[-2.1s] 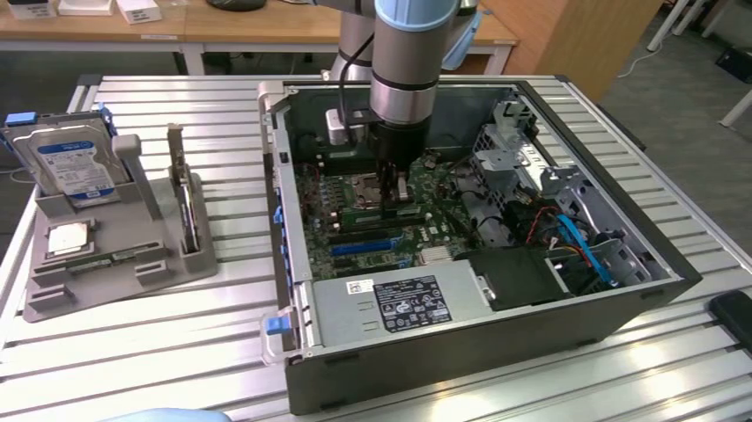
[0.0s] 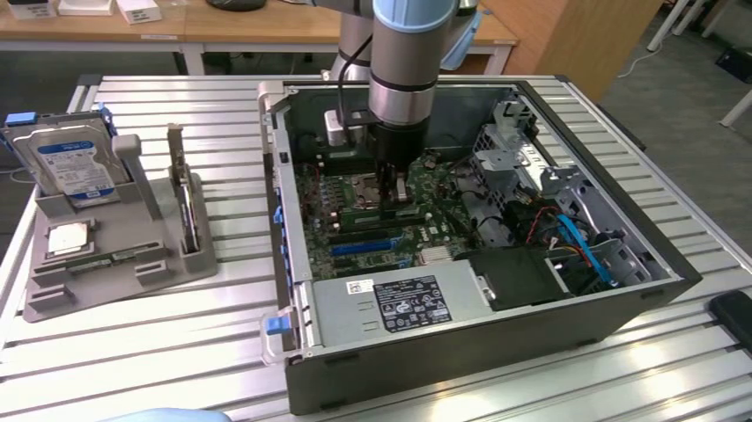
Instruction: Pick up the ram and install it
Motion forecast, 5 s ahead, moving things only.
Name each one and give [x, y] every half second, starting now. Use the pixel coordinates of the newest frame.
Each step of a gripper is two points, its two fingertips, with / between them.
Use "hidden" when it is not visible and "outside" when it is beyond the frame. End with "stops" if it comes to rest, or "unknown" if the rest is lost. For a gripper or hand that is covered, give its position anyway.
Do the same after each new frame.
gripper: [382, 215]/[383, 217] [382, 215]/[383, 217] [382, 216]/[383, 218] [382, 216]/[382, 218] [382, 216]/[382, 218] [381, 212]/[384, 223] [380, 210]/[384, 224] [381, 206]/[385, 220] [382, 201]/[386, 214] [383, 196]/[387, 210] [384, 190]/[388, 204]

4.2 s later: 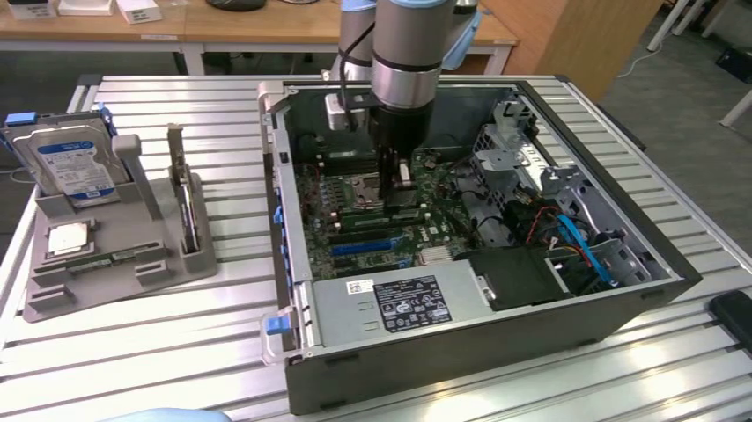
gripper: [382, 199]/[387, 212] [383, 194]/[387, 208] [384, 188]/[388, 202] [385, 183]/[389, 197] [386, 176]/[391, 190] [387, 174]/[391, 188] [387, 173]/[391, 187] [387, 173]/[391, 187] [387, 174]/[391, 186] [389, 178]/[390, 181] [392, 179]/[392, 179]

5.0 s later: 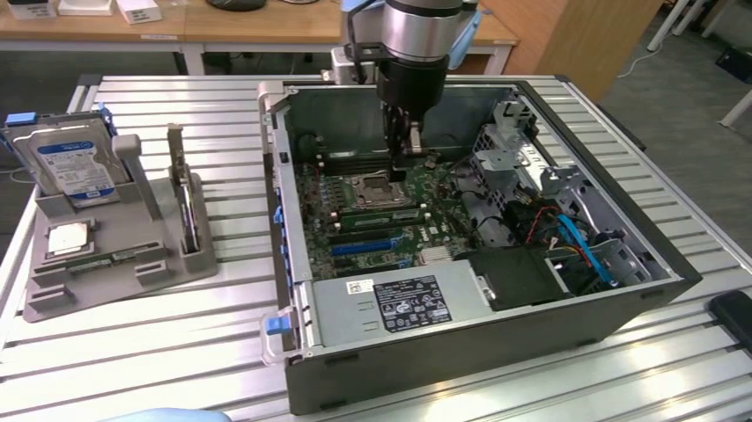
gripper: [392, 179]/[392, 179] [402, 178]/[402, 178] [411, 177]/[411, 177] [416, 176]/[416, 176] [419, 176]/[419, 176] [420, 175]/[420, 175] [420, 176]/[420, 176] [419, 179]/[419, 179] [418, 182]/[419, 182] stops

